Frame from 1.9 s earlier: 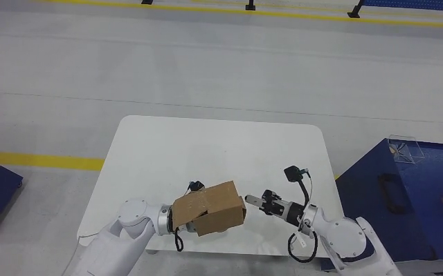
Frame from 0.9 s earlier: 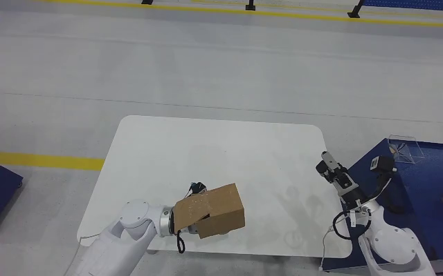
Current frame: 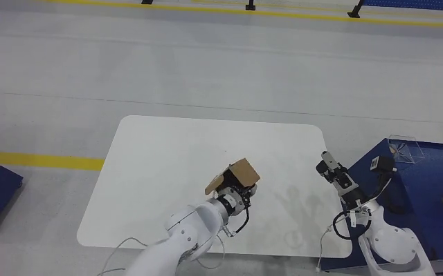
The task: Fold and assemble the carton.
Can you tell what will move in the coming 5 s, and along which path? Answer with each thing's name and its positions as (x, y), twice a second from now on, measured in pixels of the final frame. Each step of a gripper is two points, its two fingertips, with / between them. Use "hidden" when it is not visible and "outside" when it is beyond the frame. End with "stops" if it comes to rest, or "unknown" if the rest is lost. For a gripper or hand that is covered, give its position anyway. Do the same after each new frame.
brown cardboard carton: (235, 178) (220, 195) (218, 196) (219, 198) (219, 199) (219, 199) (216, 197) (213, 195) (210, 193) stops
robot's left gripper: (253, 185)/(253, 184) (233, 206)/(232, 206) (256, 209)/(226, 176) (249, 209)/(222, 169) (189, 221)/(199, 184) (201, 236)/(218, 201) (204, 236)/(221, 201) (208, 213)/(214, 174) (223, 205)/(224, 167) (223, 205)/(224, 167) (220, 199)/(220, 163)
robot's right gripper: (325, 153)/(321, 162) (325, 153)/(321, 162) (325, 153)/(321, 162) (324, 153)/(320, 162) (251, 169)/(278, 170) (231, 186)/(260, 179) (227, 193)/(256, 185) (242, 197)/(270, 187) (228, 193)/(257, 182) (226, 169)/(255, 168) (225, 168)/(256, 165)

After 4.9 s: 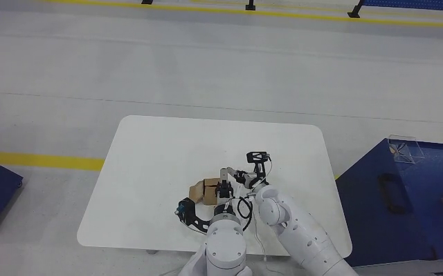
robot's left gripper: (223, 205)/(224, 167) (214, 193)/(206, 170) (191, 197)/(186, 177) (195, 202)/(189, 180) (191, 198)/(182, 177) (186, 185)/(176, 171) (192, 202)/(187, 178) (196, 199)/(191, 174) (193, 199)/(185, 173) (192, 194)/(181, 170) (197, 185)/(185, 166)
robot's right gripper: (226, 169)/(255, 167) (222, 167)/(256, 164) (212, 178)/(246, 169) (209, 181)/(243, 170) (209, 182)/(243, 171) (209, 183)/(243, 172) (210, 183)/(244, 171) (214, 183)/(247, 169) (215, 182)/(248, 168) (213, 185)/(246, 170) (217, 184)/(250, 169)

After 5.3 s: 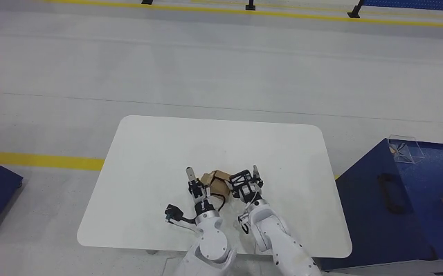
brown cardboard carton: (215, 186) (216, 186) (226, 184) (226, 188) (225, 188) (217, 188) stops
robot's left gripper: (199, 185)/(188, 167) (199, 192)/(192, 169) (206, 194)/(200, 169) (209, 197)/(202, 172) (209, 195)/(202, 170) (207, 199)/(198, 175) (213, 198)/(207, 172) (225, 200)/(222, 173) (208, 198)/(199, 175) (205, 197)/(192, 176) (198, 188)/(180, 171)
robot's right gripper: (224, 182)/(257, 167) (224, 181)/(257, 167) (237, 174)/(270, 163) (237, 186)/(268, 167) (248, 182)/(280, 168) (230, 169)/(262, 157) (238, 166)/(271, 158) (247, 163)/(281, 160) (232, 167)/(267, 159) (220, 175)/(254, 164) (219, 176)/(253, 164)

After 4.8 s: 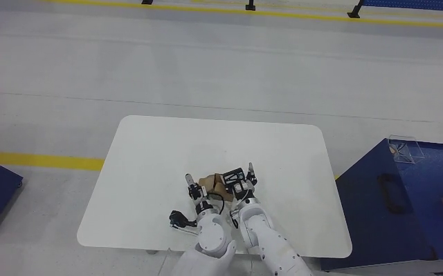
brown cardboard carton: (218, 187) (220, 182) (229, 184) (242, 186) stops
robot's left gripper: (203, 194)/(187, 174) (200, 179)/(180, 165) (210, 179)/(194, 162) (223, 186)/(205, 166) (220, 181)/(206, 162) (219, 189)/(229, 167) (225, 193)/(235, 175) (229, 193)/(237, 179) stops
robot's right gripper: (219, 176)/(253, 165) (220, 175)/(254, 163) (249, 162)/(285, 157) (251, 169)/(285, 164) (257, 165)/(292, 162) (260, 168)/(295, 167) (252, 168)/(286, 165) (245, 174)/(279, 168) (249, 173)/(282, 167) stops

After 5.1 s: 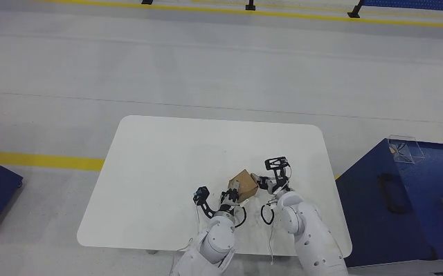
brown cardboard carton: (243, 186) (242, 186) (242, 185) (236, 187) (229, 191) (230, 191) (231, 190) (234, 192) (226, 198) stops
robot's left gripper: (229, 193)/(237, 180) (229, 193)/(237, 181) (228, 188)/(241, 173) (207, 172)/(238, 169) (201, 185)/(237, 200) (210, 186)/(242, 204) (220, 188)/(236, 197) (223, 191)/(239, 190) (198, 198)/(217, 179) (219, 180)/(243, 188) (233, 190)/(233, 190)
robot's right gripper: (250, 175)/(282, 169) (245, 180)/(277, 173) (249, 173)/(280, 170) (245, 168)/(276, 161) (221, 172)/(249, 156) (232, 169)/(261, 158) (238, 171)/(268, 161) (258, 159)/(286, 159) (252, 164)/(280, 162) stops

